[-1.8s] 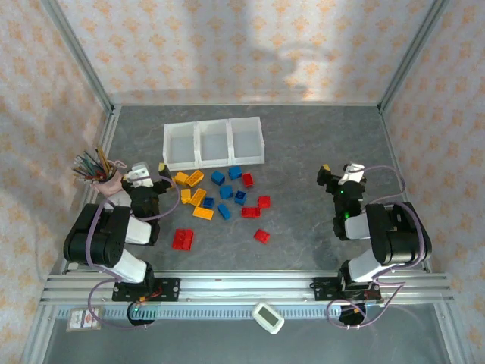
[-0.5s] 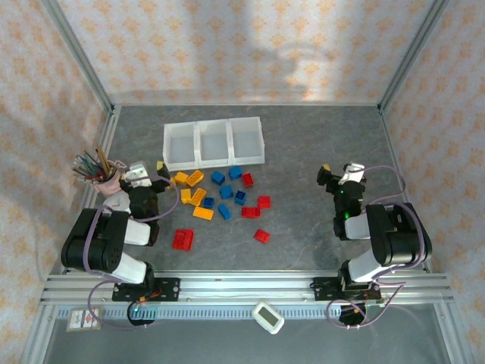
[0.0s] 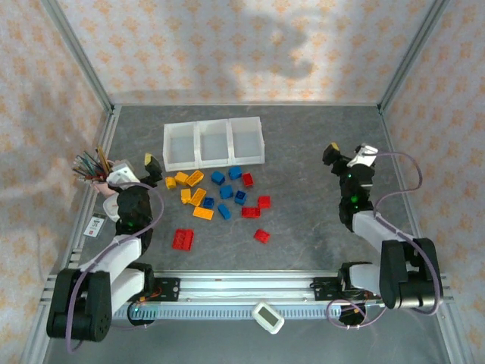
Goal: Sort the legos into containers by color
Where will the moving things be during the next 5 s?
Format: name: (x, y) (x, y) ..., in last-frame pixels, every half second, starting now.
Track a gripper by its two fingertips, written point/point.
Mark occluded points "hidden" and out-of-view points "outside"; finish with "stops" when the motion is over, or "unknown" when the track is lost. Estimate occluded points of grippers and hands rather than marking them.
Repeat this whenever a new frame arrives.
blue rectangular lego brick: (224, 211) (224, 211) (224, 211) (224, 211) (224, 211) (225, 211) (224, 207) hidden hidden hidden (184, 156)
robot's left gripper: (119, 166)/(146, 155) (127, 176)/(148, 161) (162, 180)/(184, 168) (201, 204)/(223, 197) (215, 206)/(231, 201) (222, 206)/(231, 204) (223, 198)/(228, 197) (179, 157)/(183, 155) (172, 140)/(176, 138) (168, 137)/(181, 133) (186, 150)/(201, 145)
robot's right gripper: (335, 145)/(360, 154) (338, 154)/(356, 171) (291, 163)/(314, 172) (262, 194)/(285, 194) (260, 200)/(282, 199) (260, 200)/(282, 200) (259, 199)/(281, 198) (242, 175)/(263, 175) (237, 164)/(258, 166) (238, 162)/(259, 163) (252, 169)/(274, 170)

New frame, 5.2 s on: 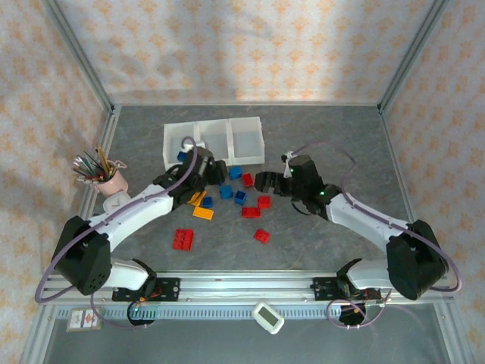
blue square lego brick: (240, 197) hidden hidden hidden hidden hidden hidden hidden hidden (183, 140) (183, 140)
robot's left gripper: (205, 169)/(221, 166) (225, 200)/(243, 196) (231, 195)/(249, 191) (238, 193)/(247, 192) (237, 191)/(245, 189) (199, 160)/(207, 157) (171, 143)/(178, 140) (169, 136)/(183, 131) (184, 147)/(202, 141) (219, 184)/(241, 180) (219, 190)/(240, 184)
robot's right gripper: (257, 179)/(280, 181) (264, 187)/(286, 190) (266, 188)/(287, 192) (266, 188)/(288, 192) (266, 187)/(287, 190) (246, 180)/(268, 180) (237, 174)/(258, 174) (236, 169)/(258, 169) (250, 173)/(271, 174) (262, 188)/(283, 190) (265, 184)/(285, 188)

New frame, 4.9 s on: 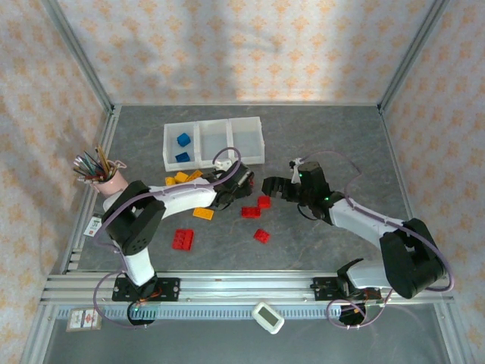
robot's left gripper: (221, 190)/(243, 185) (217, 190)/(236, 185) (220, 188)/(230, 185) (210, 179)/(221, 176) (172, 152)/(182, 147) (167, 135)/(180, 129) (174, 143)/(191, 137) (195, 191)/(212, 186) (199, 202)/(215, 198) (204, 200)/(217, 197) (207, 198)/(215, 197)
robot's right gripper: (265, 184)/(285, 187) (264, 185)/(285, 189) (263, 186)/(283, 190) (257, 183)/(277, 184) (237, 177)/(258, 176) (235, 169)/(256, 169) (236, 170)/(257, 170) (246, 191)/(267, 191) (247, 196)/(268, 196) stops

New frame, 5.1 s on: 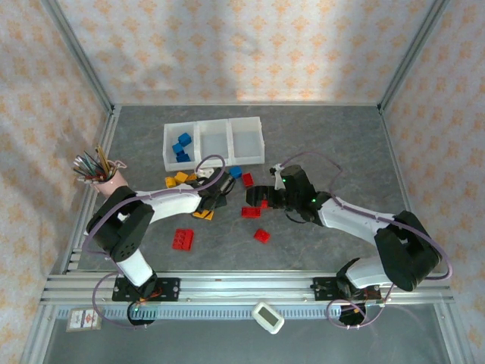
robot's left gripper: (208, 198)/(215, 197) (204, 182)/(211, 180) (177, 144)/(183, 141) (174, 139)/(184, 135) (174, 145)/(188, 140) (201, 179)/(218, 173) (207, 183)/(225, 176) (209, 178)/(223, 171) (210, 176)/(218, 172) (209, 177)/(216, 174) (174, 147)/(181, 143)
robot's right gripper: (248, 195)/(268, 195) (246, 188)/(266, 188) (234, 175)/(254, 175) (233, 173)/(253, 175) (246, 173)/(265, 176) (251, 189)/(271, 192) (251, 185)/(270, 187) (251, 182)/(270, 185) (250, 182)/(270, 185) (250, 177)/(271, 178) (235, 180)/(256, 179)

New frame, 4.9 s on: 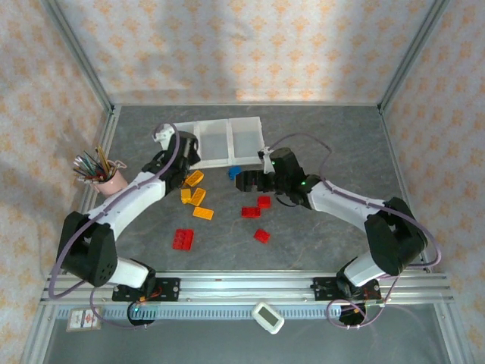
blue square lego brick: (235, 172) (235, 172) hidden hidden hidden hidden hidden hidden hidden (176, 158) hidden
robot's left gripper: (180, 153)/(187, 149) (171, 138)/(182, 133) (177, 141)/(193, 134) (216, 169)/(235, 166) (223, 180)/(243, 175) (224, 173)/(241, 167) (229, 170)/(238, 166) (217, 171)/(227, 168) (173, 145)/(183, 140) (166, 137)/(181, 129) (179, 145)/(197, 136)
robot's right gripper: (238, 180)/(259, 178) (234, 177)/(255, 176) (248, 169)/(268, 171) (258, 180)/(279, 183) (267, 176)/(287, 181) (267, 176)/(287, 181) (267, 176)/(287, 181) (267, 175)/(288, 178) (249, 178)/(270, 179) (247, 176)/(268, 176) (246, 180)/(266, 180)

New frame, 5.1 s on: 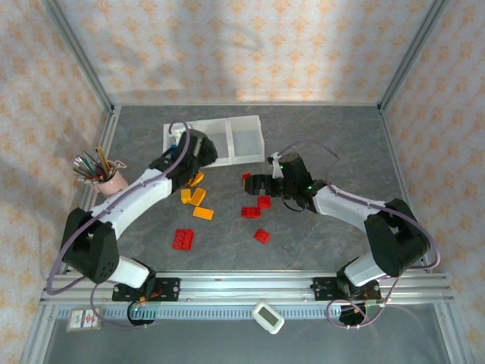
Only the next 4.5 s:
robot's left gripper: (187, 155)/(207, 147) (198, 202)/(219, 196) (195, 216)/(217, 207) (198, 213)/(216, 206) (201, 209)/(214, 203) (205, 210)/(220, 206) (208, 210)/(217, 208) (210, 199)/(218, 197) (206, 146)/(214, 143) (204, 137)/(217, 134)
robot's right gripper: (246, 184)/(267, 184) (244, 202)/(264, 198) (244, 201)/(264, 196) (246, 198)/(266, 193) (246, 198)/(266, 193) (246, 196)/(267, 193) (247, 194)/(267, 192) (250, 186)/(271, 185) (254, 166)/(275, 168) (253, 165)/(274, 167)

